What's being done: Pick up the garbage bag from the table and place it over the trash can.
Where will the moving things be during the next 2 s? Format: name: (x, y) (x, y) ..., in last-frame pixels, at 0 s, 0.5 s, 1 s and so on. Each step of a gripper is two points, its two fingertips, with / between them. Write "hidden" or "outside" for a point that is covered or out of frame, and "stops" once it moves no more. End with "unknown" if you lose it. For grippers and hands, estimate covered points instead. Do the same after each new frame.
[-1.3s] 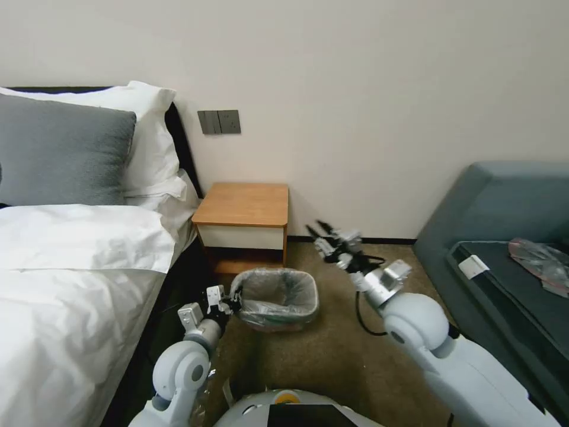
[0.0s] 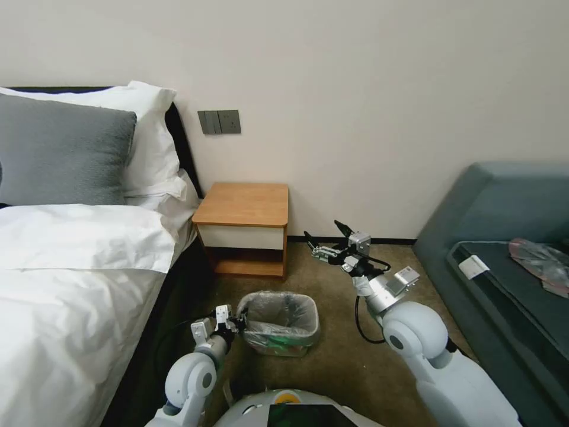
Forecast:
robot's left gripper: (246, 309)/(247, 308) (241, 312)/(254, 309) (219, 299)/(244, 294) (208, 279)/(235, 280) (208, 280)/(235, 280)
robot's right gripper: (334, 222)/(305, 233) (332, 223)/(303, 233) (344, 228)/(314, 235) (346, 273)/(316, 277) (346, 273)/(315, 276)

